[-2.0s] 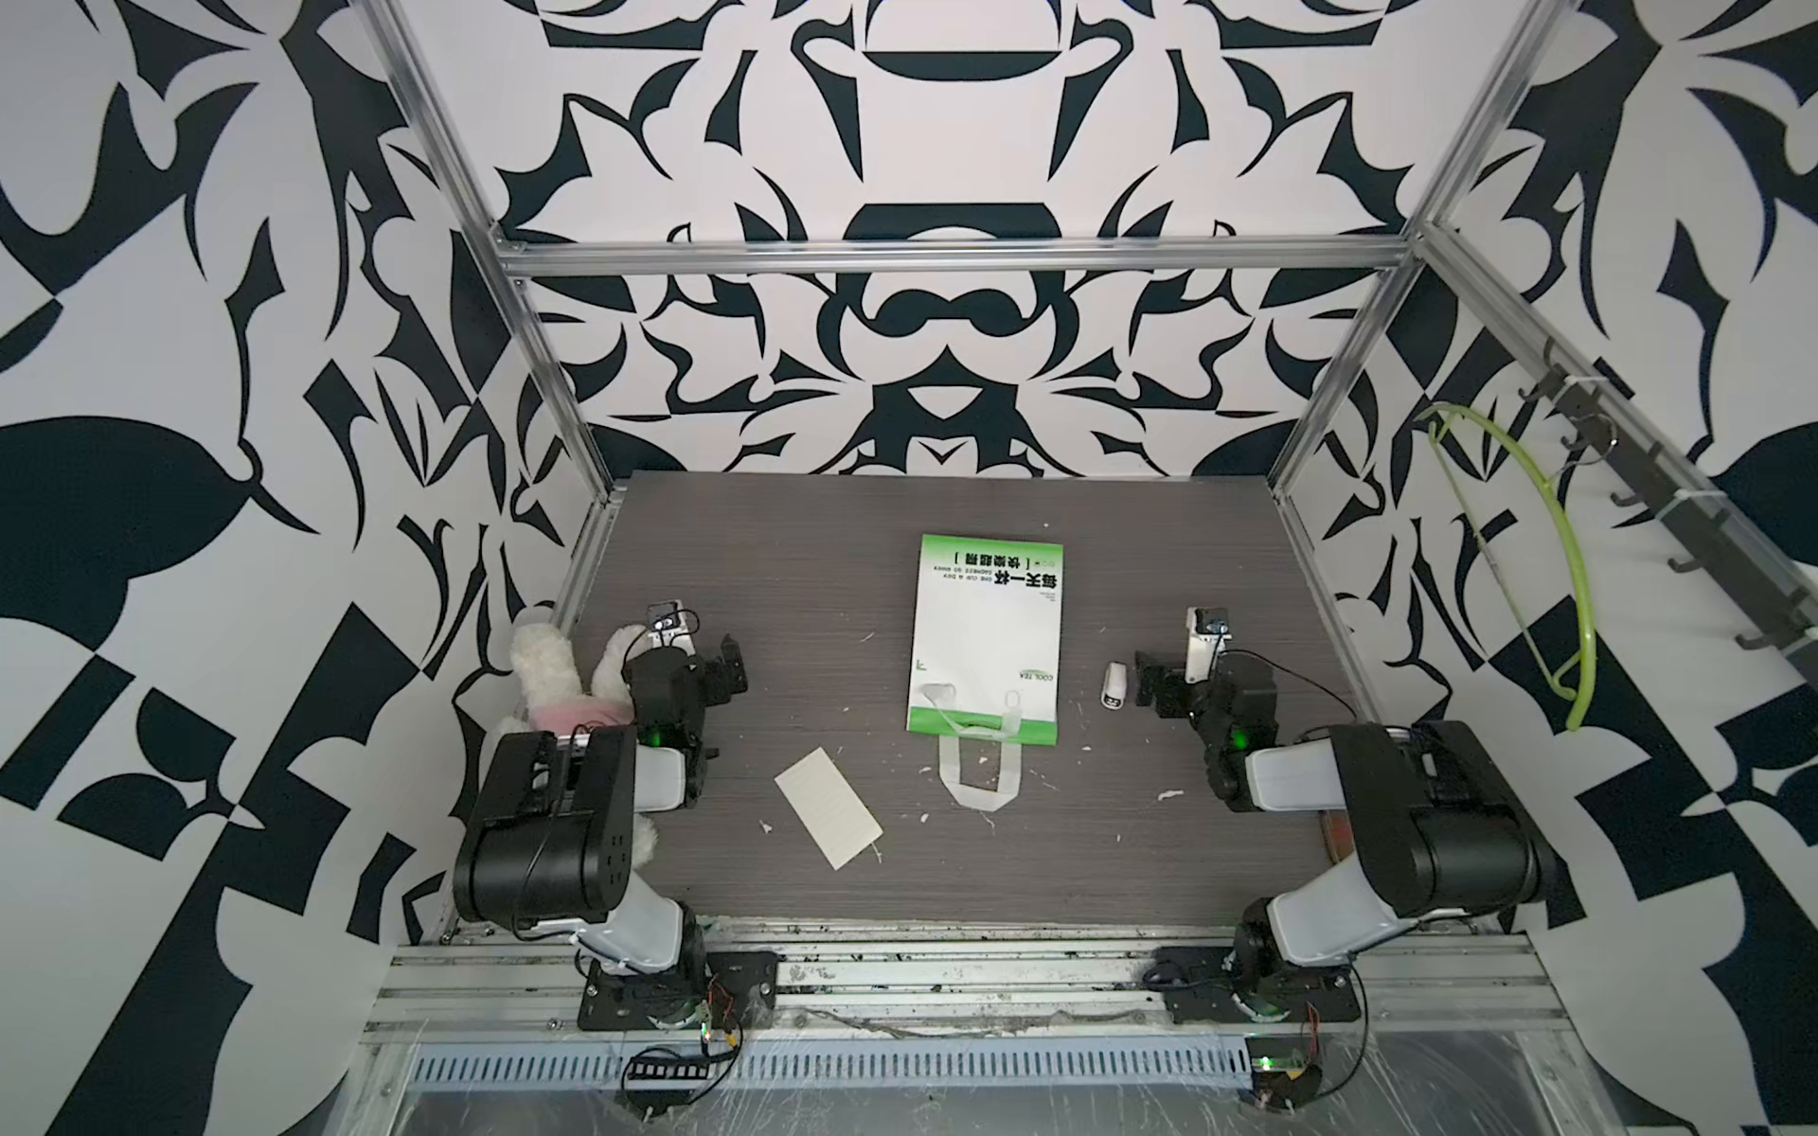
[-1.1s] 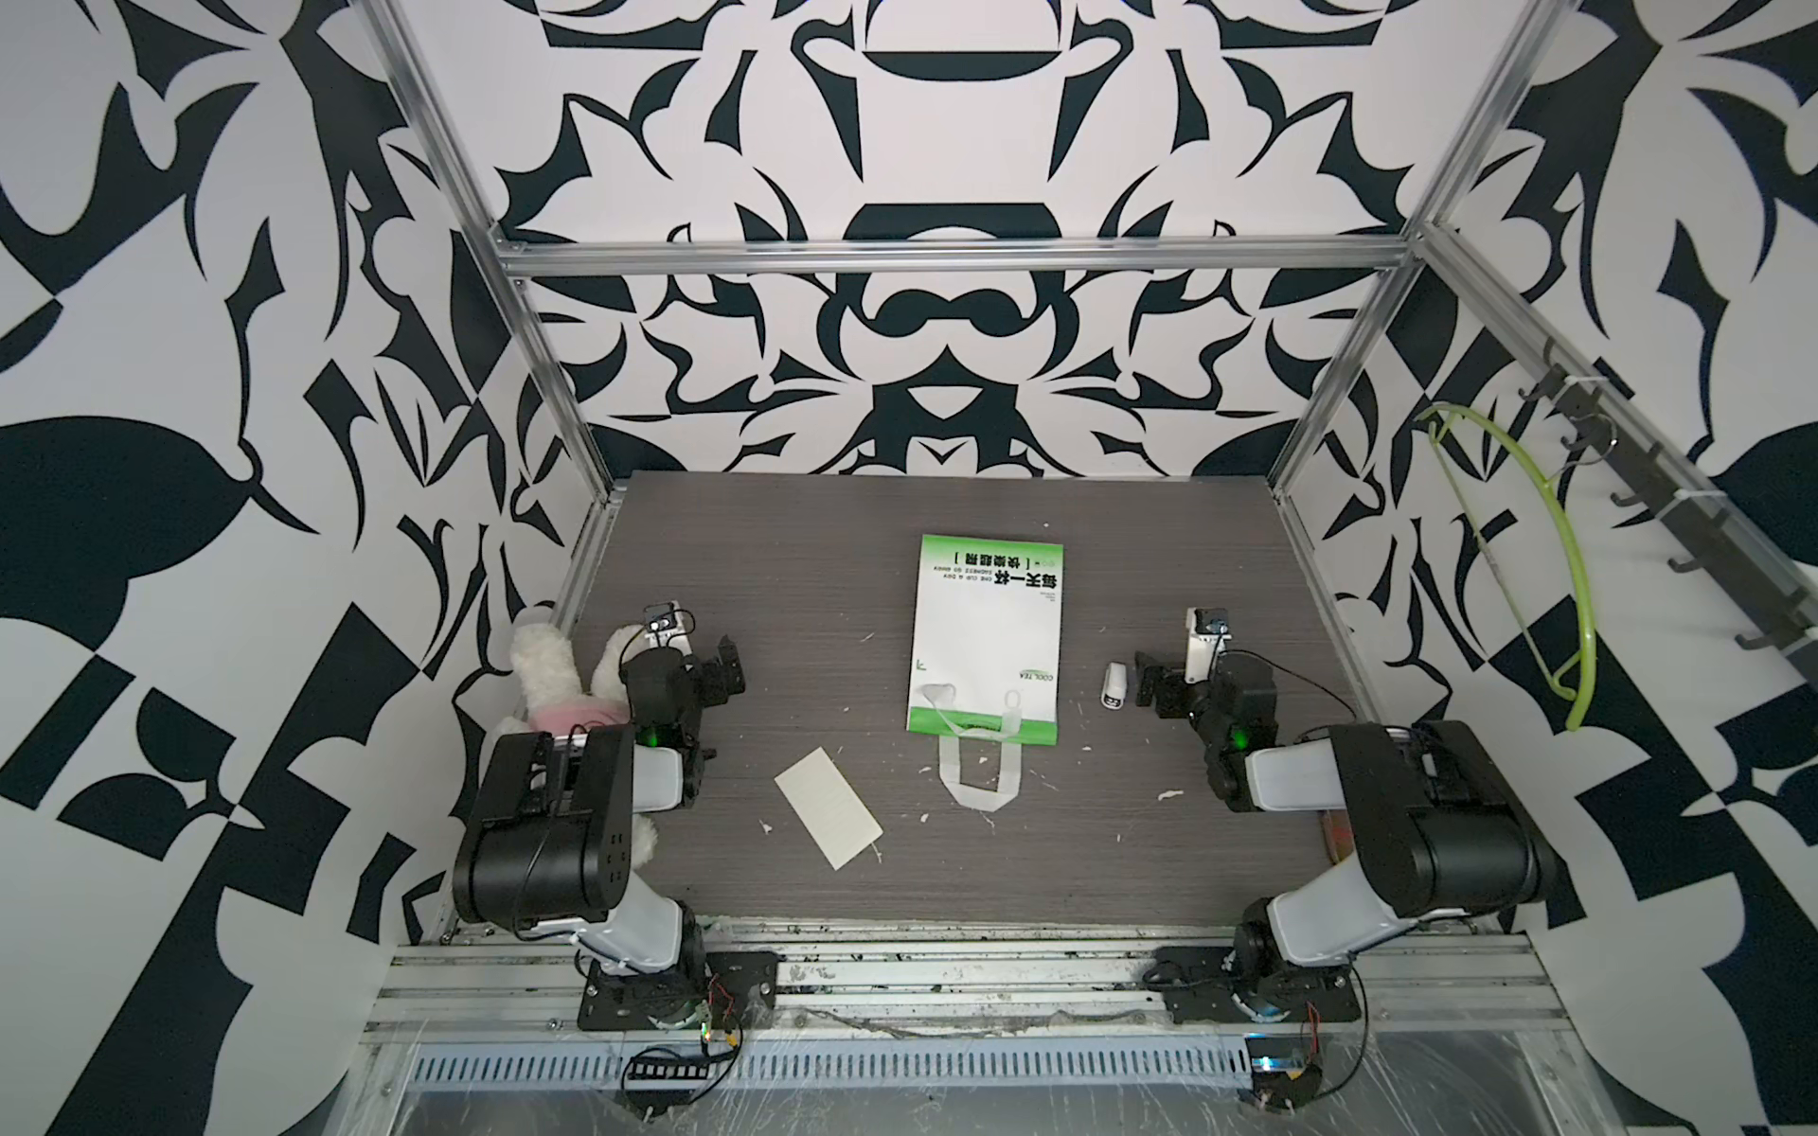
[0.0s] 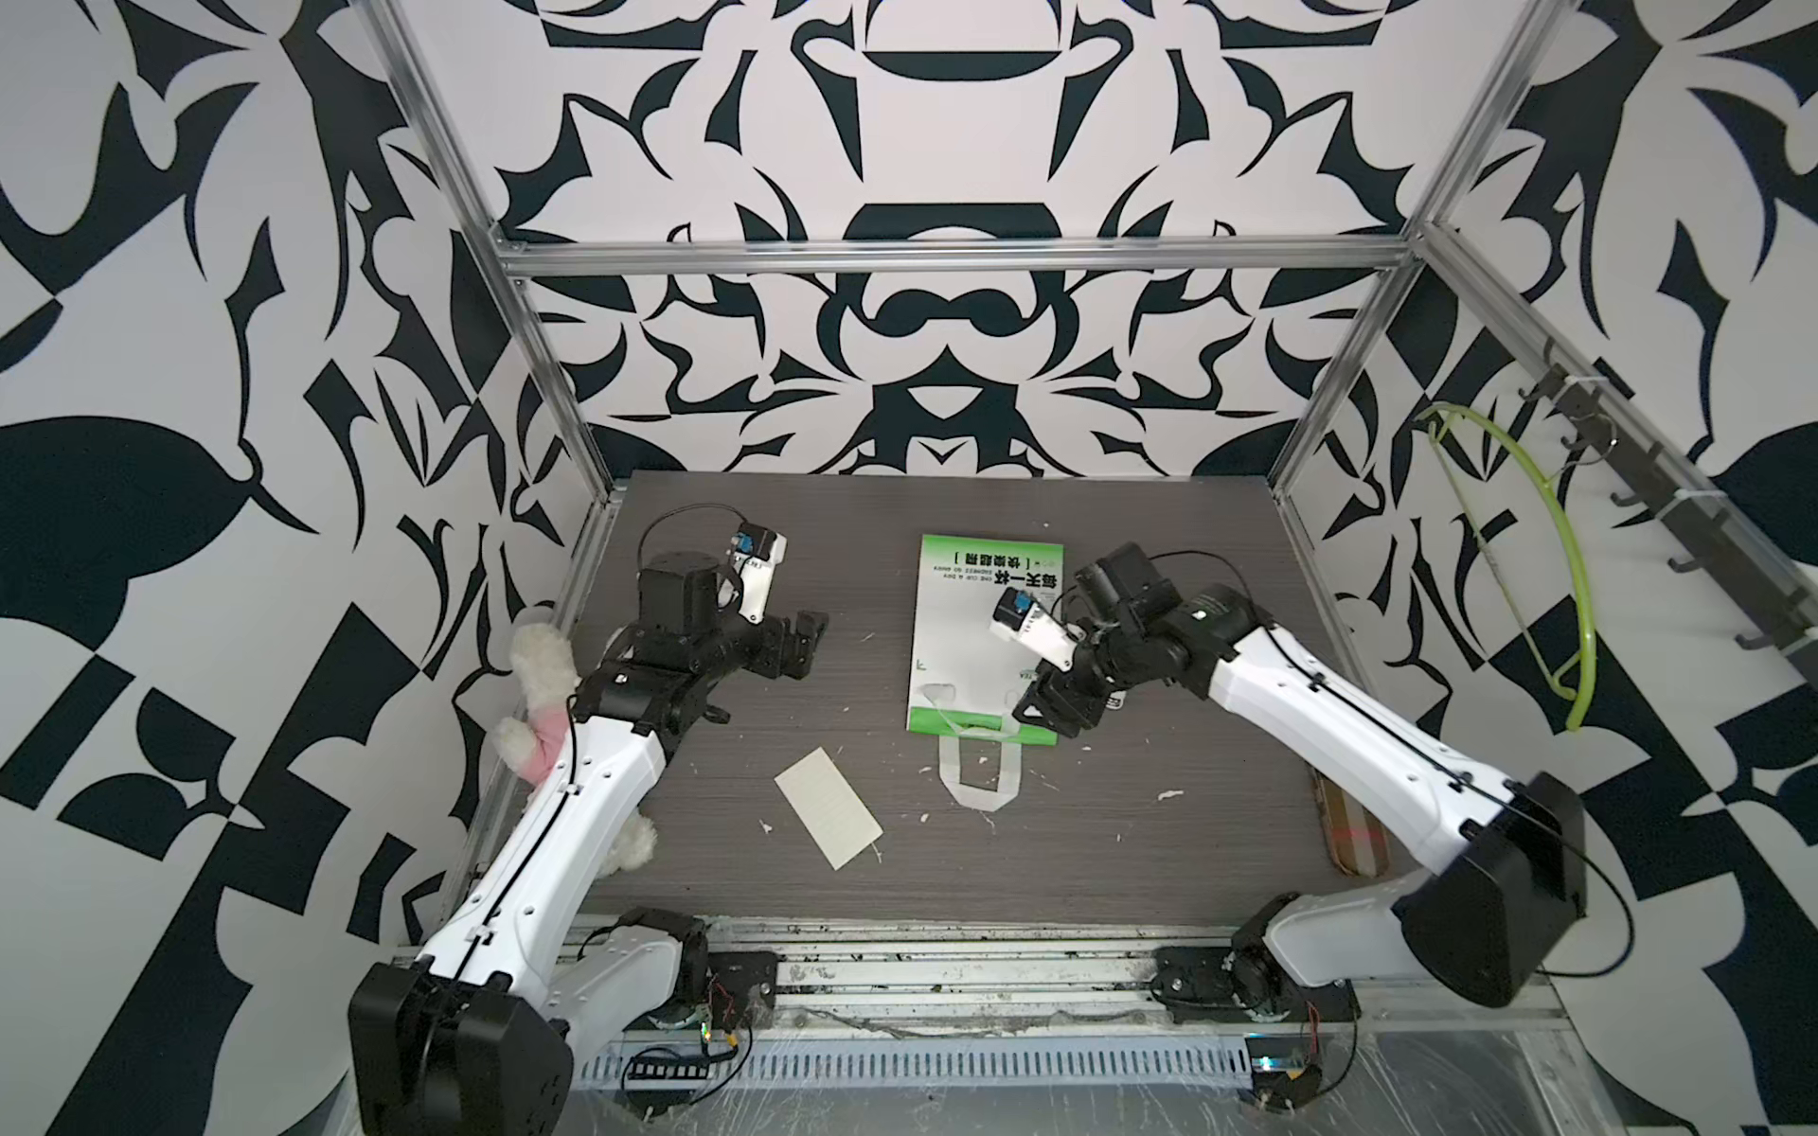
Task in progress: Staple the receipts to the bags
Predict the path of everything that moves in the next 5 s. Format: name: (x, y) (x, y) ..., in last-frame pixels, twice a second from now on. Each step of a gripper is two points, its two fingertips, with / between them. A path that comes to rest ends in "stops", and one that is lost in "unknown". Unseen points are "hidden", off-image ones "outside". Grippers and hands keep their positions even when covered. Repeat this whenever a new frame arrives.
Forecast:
white and green tote bag: (986, 648) (986, 648) (983, 650) (979, 651) (998, 609) (1002, 601) stops
left gripper: (807, 613)/(827, 616) (819, 623)/(841, 626) (824, 619)/(847, 622) (827, 591)/(849, 592) (829, 529)/(852, 524) (842, 545)/(862, 544) (866, 553)/(871, 565) (890, 551)/(896, 577) (908, 551)/(914, 581) (921, 546)/(928, 577) (929, 538)/(937, 568)
right gripper: (1014, 710)/(1031, 719) (974, 727)/(993, 737) (944, 729)/(959, 740) (939, 673)/(947, 681) (956, 552)/(962, 560) (964, 531)/(969, 539) stops

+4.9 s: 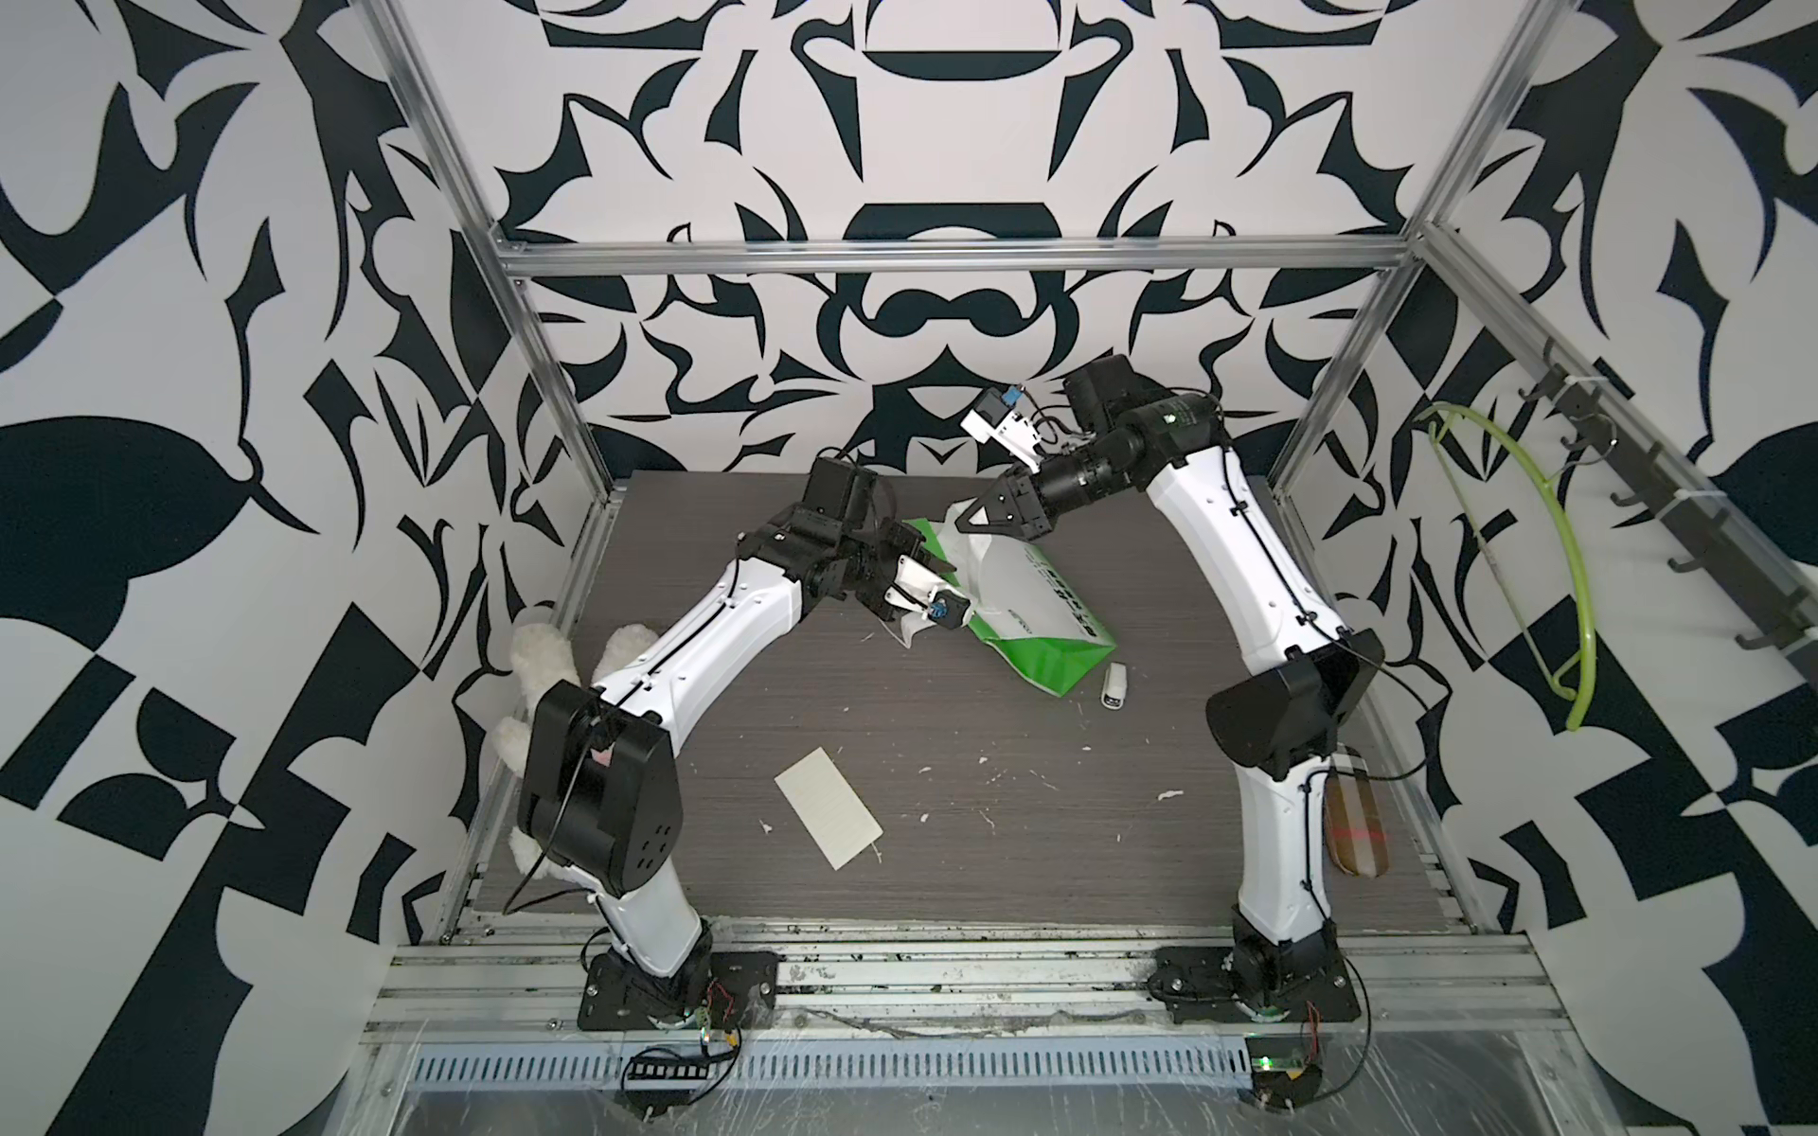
white and green tote bag: (1011, 602) (997, 569) (945, 509) (834, 533) (762, 570) (741, 593) (735, 596) (731, 592) (746, 569) (754, 585) (760, 583)
left gripper: (929, 540)/(937, 571) (924, 529)/(932, 555) (886, 512)/(892, 520) (821, 495)/(829, 499) (785, 495)/(794, 500) (773, 502)/(782, 507) (761, 503)/(770, 508) (748, 503)/(756, 509) (744, 485)/(753, 491) (764, 494)/(776, 499) (764, 490)/(777, 496)
right gripper: (954, 523)/(960, 531) (979, 506)/(992, 522) (1102, 497)/(1122, 522) (1104, 535)/(1124, 559) (1093, 571)/(1113, 591) (1072, 588)/(1091, 605) stops

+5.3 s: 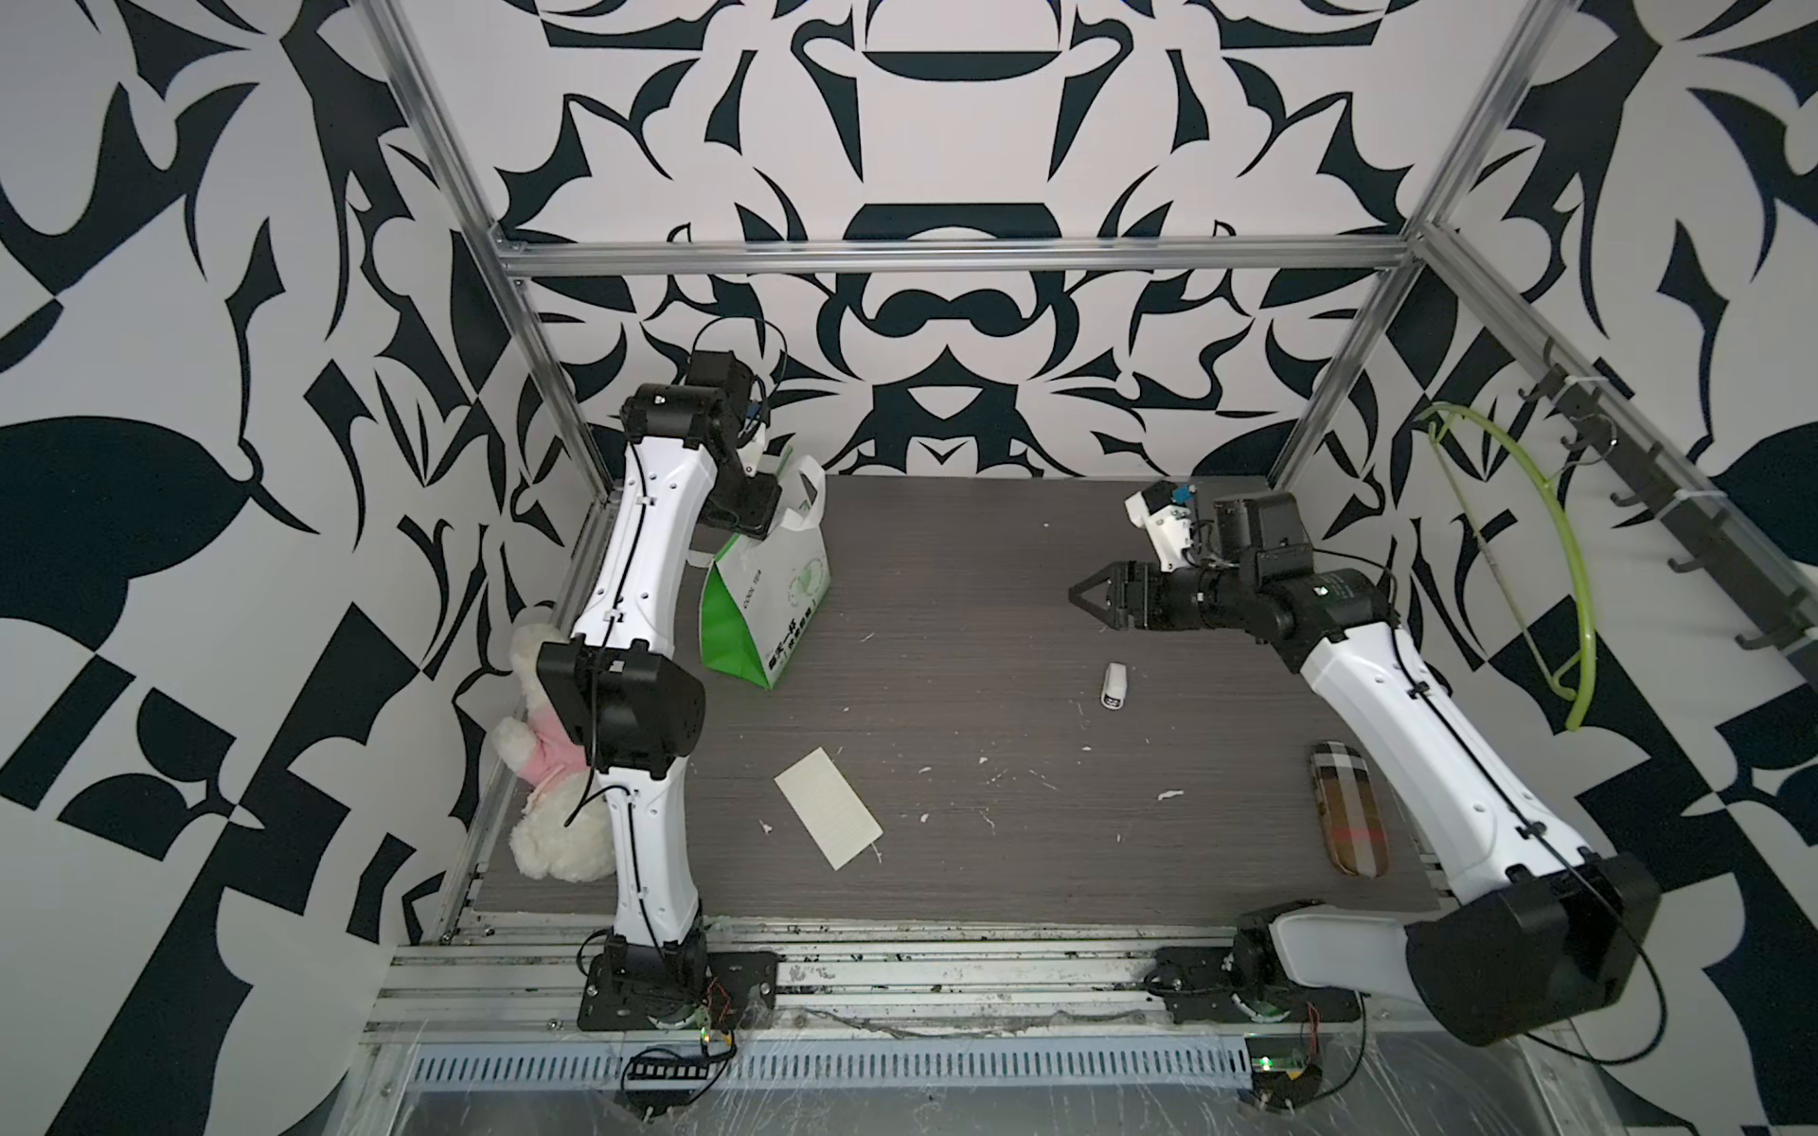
white and green tote bag: (764, 582) (764, 582) (769, 583) (778, 589) (780, 591) (801, 578) (823, 584) (831, 596) (838, 598) stops
left gripper: (764, 488)/(778, 494) (759, 480)/(773, 486) (755, 474)/(771, 486) (784, 489)/(798, 512) (823, 507)/(835, 526) (820, 498)/(828, 508) (817, 496)/(825, 503) (830, 507)/(839, 513) (847, 511)/(856, 517) (856, 510)/(866, 516) (855, 501)/(868, 506)
right gripper: (1068, 591)/(1088, 608) (1065, 591)/(1085, 608) (1060, 587)/(1080, 604) (1029, 585)/(1048, 601) (944, 588)/(961, 602) (910, 572)/(927, 586) (927, 566)/(944, 582) (947, 565)/(964, 582) (957, 568)/(974, 585) stops

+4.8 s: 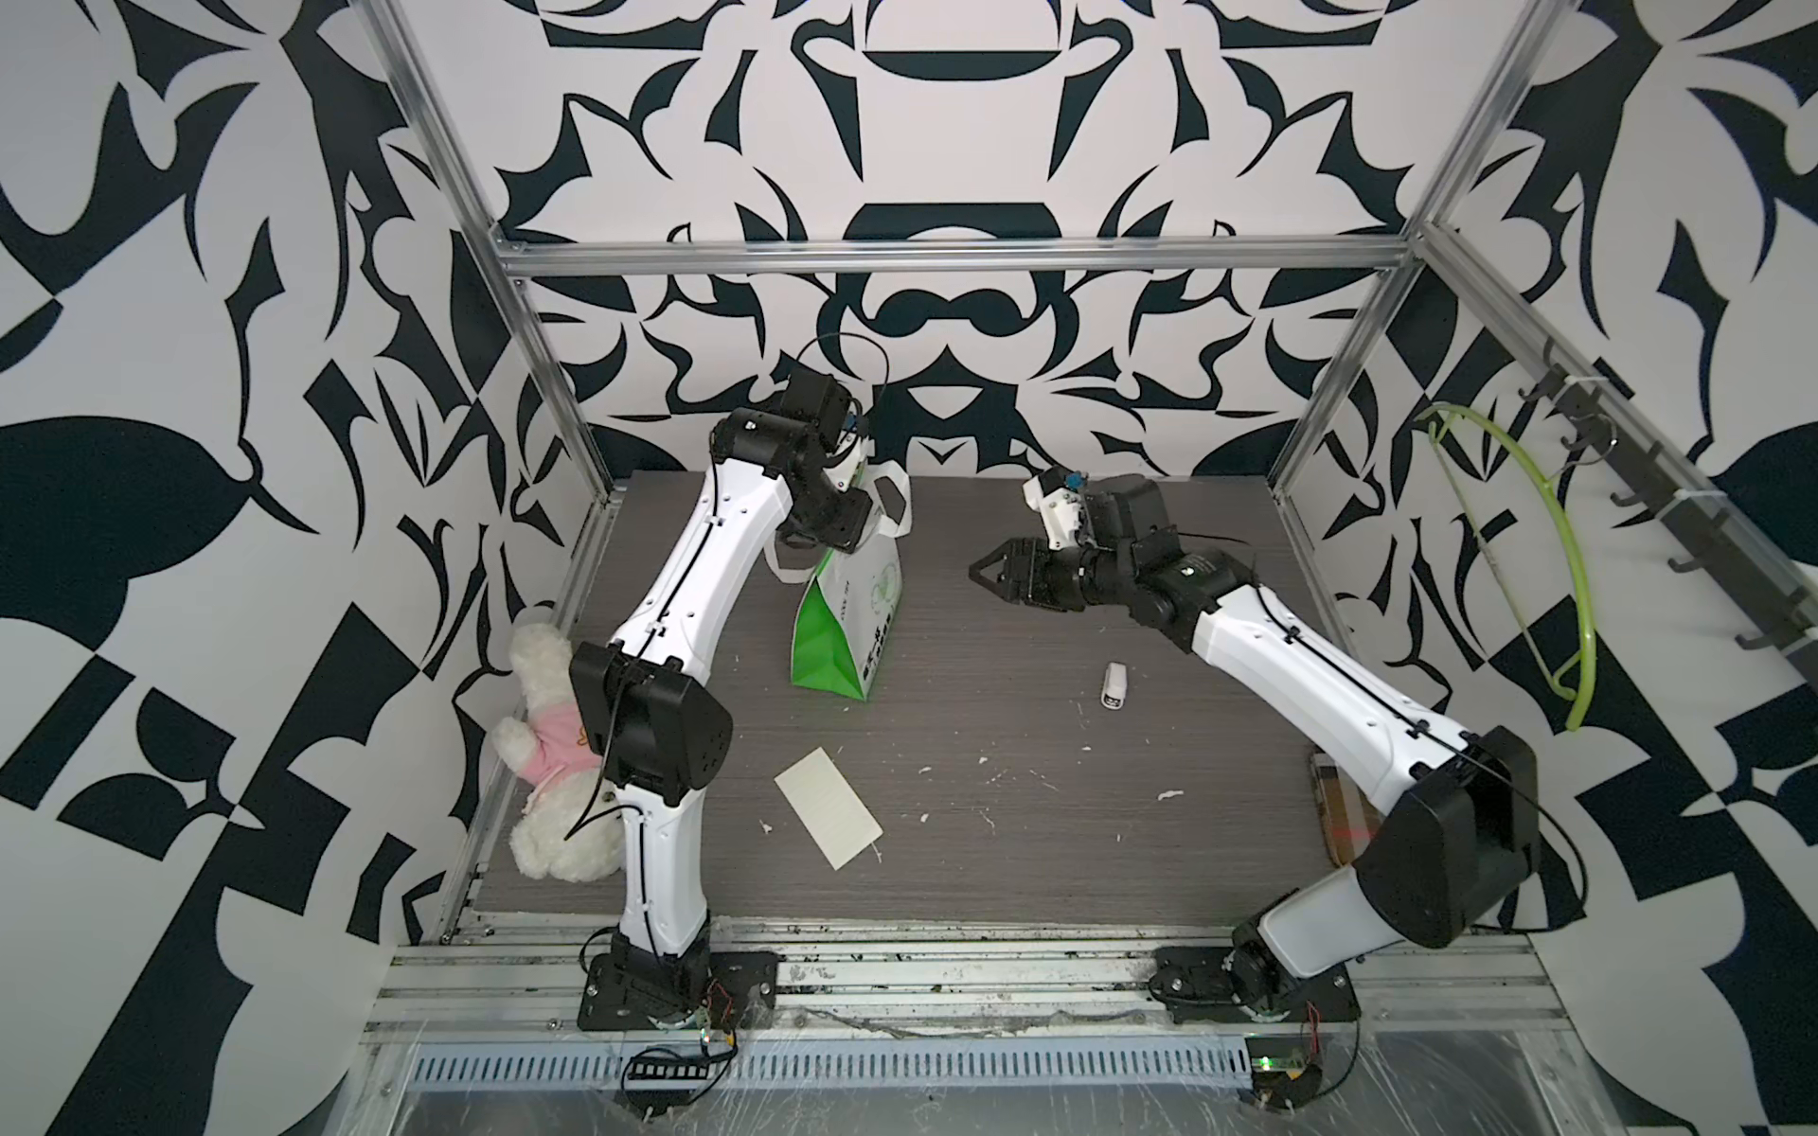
white and green tote bag: (846, 594) (846, 594) (846, 594) (839, 588) (833, 581) (832, 579) (832, 579) (798, 568) (765, 570) (747, 596) (747, 596)
left gripper: (858, 506)/(869, 511) (852, 496)/(866, 500) (846, 486)/(864, 488) (812, 488)/(831, 488) (746, 540)/(770, 548) (761, 669)/(785, 689) (793, 739)/(813, 757) (810, 763)/(828, 781) (824, 766)/(841, 787) (838, 750)/(855, 772) (844, 747)/(861, 770)
right gripper: (969, 571)/(986, 588) (970, 571)/(987, 588) (972, 571)/(988, 588) (972, 571)/(988, 588) (974, 598)/(991, 613) (927, 699)/(944, 711) (899, 765)/(916, 776) (882, 800)/(899, 811) (863, 815)/(881, 826) (841, 807)/(861, 818) (858, 807)/(864, 815)

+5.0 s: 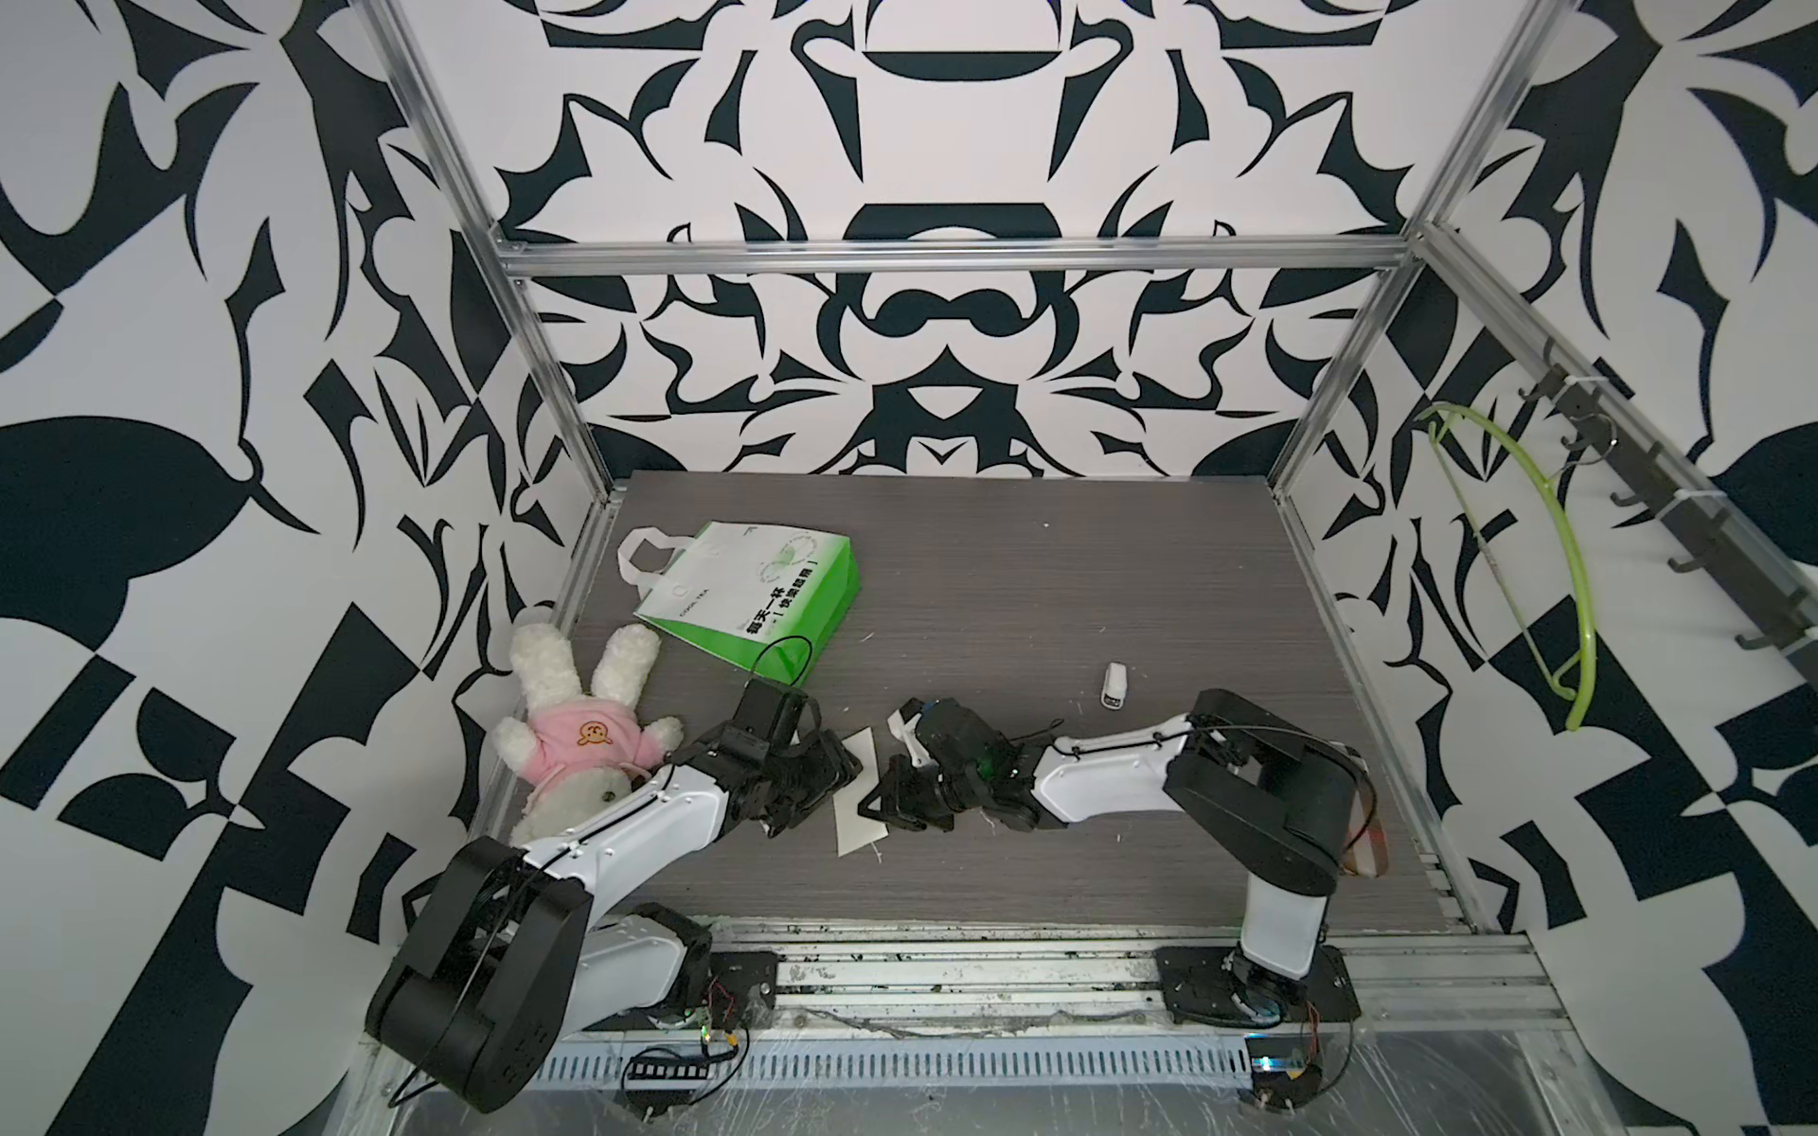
white and green tote bag: (747, 596) (747, 596) (747, 596) (749, 596) (754, 594) (793, 594) (863, 617) (895, 628) (898, 627) (904, 625) (917, 603)
cream paper receipt: (858, 792) (943, 673) (954, 656) (958, 646) (964, 632) (976, 597) (1006, 577) (1020, 564) (1009, 558) (998, 549) (984, 541)
left gripper: (844, 747)/(861, 770) (778, 565)/(804, 588) (707, 582)/(730, 605) (721, 586)/(742, 603) (727, 592)/(745, 608) (742, 595)/(756, 614) (788, 602)/(802, 619) (751, 570)/(777, 589) (773, 570)/(797, 587) (795, 573)/(816, 590) (836, 537)/(847, 548)
right gripper: (858, 807)/(864, 815) (937, 687)/(940, 696) (949, 670)/(952, 679) (953, 661)/(956, 669) (959, 646)/(961, 654) (970, 613)/(972, 622) (998, 590)/(1001, 599) (1012, 576)/(1014, 584) (1001, 569)/(1004, 577) (992, 560)/(995, 569) (978, 552)/(981, 561)

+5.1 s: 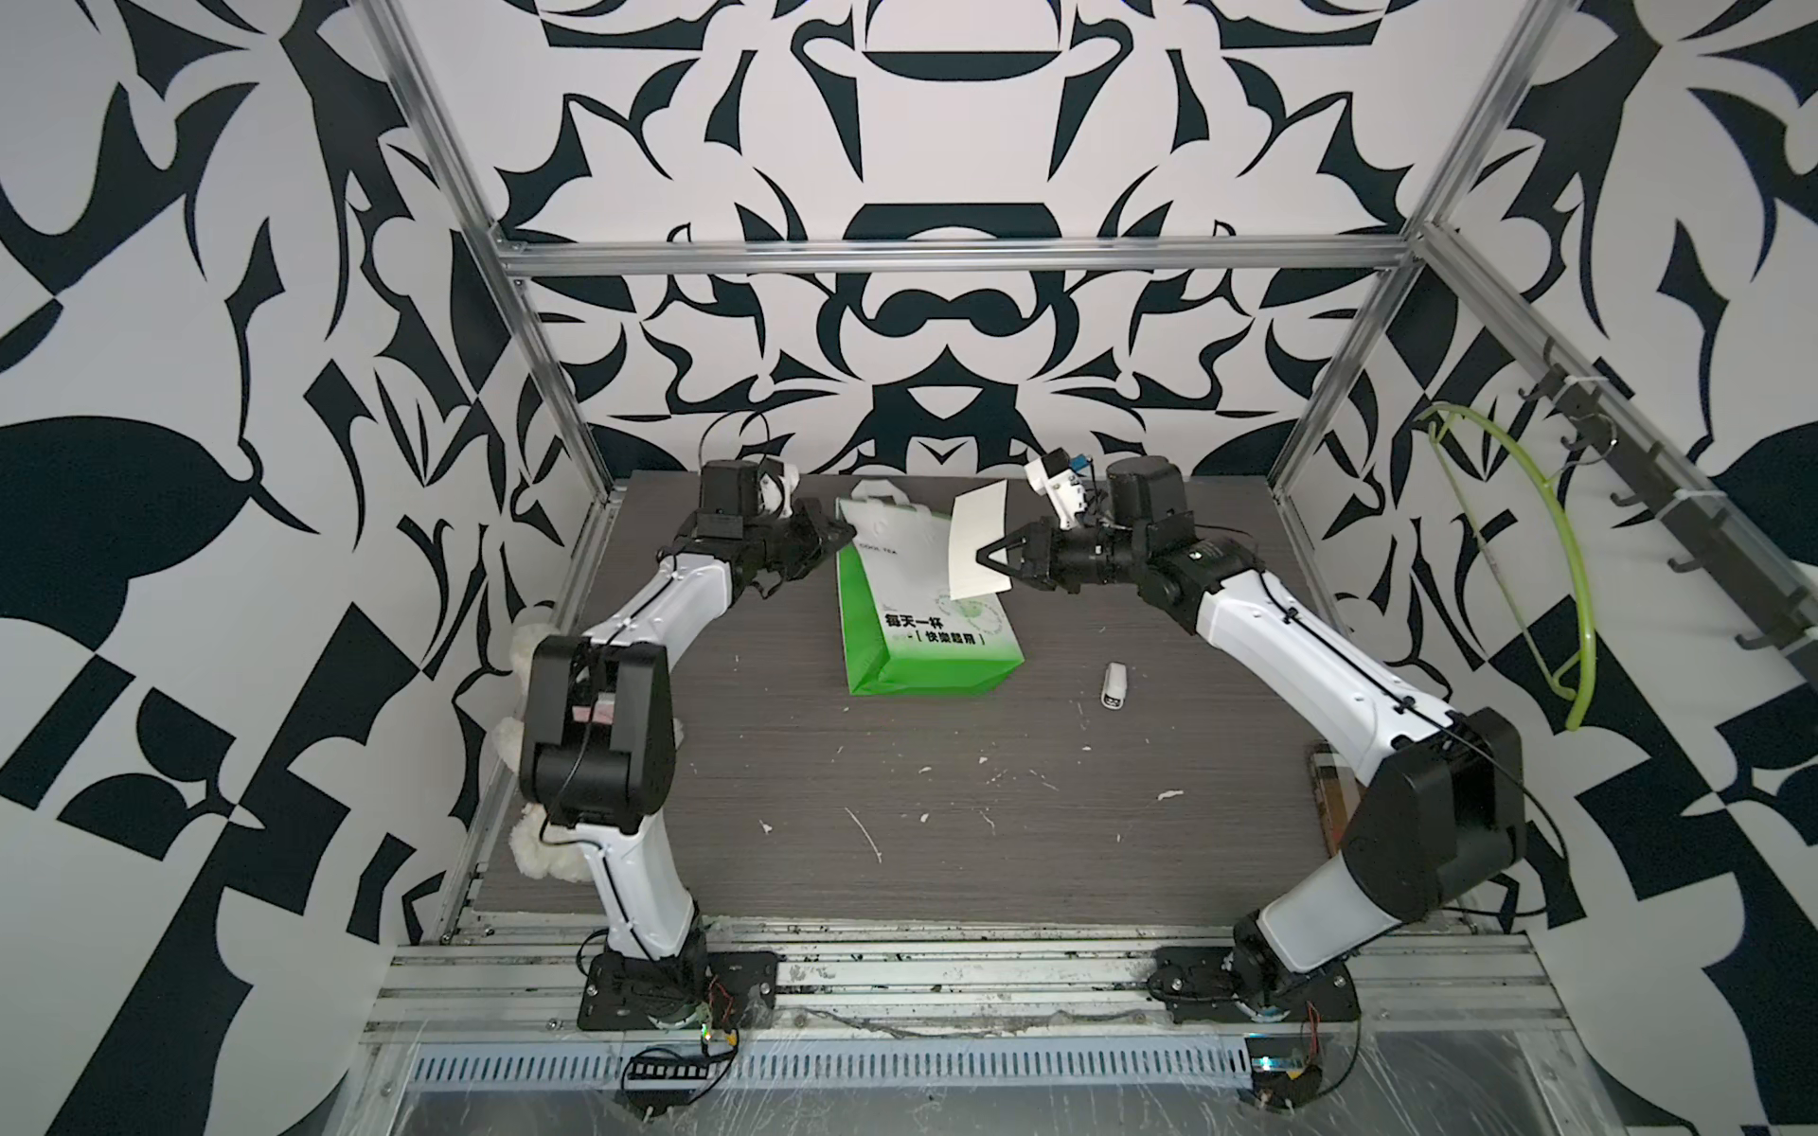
cream paper receipt: (980, 540) (975, 555) (980, 588) (980, 582) (978, 586) stops
left gripper: (846, 525)/(855, 534) (881, 525)/(887, 534) (883, 568)/(889, 577) (889, 542)/(878, 565) (909, 528)/(908, 544) (920, 522)/(926, 533) (922, 525)/(928, 537) (933, 523)/(938, 537) (939, 519)/(944, 532) (950, 514)/(952, 537) (954, 517)/(957, 540)
right gripper: (974, 551)/(977, 559) (976, 571)/(979, 580) (983, 602)/(986, 611) (983, 602)/(986, 611) (979, 604)/(982, 612) stops

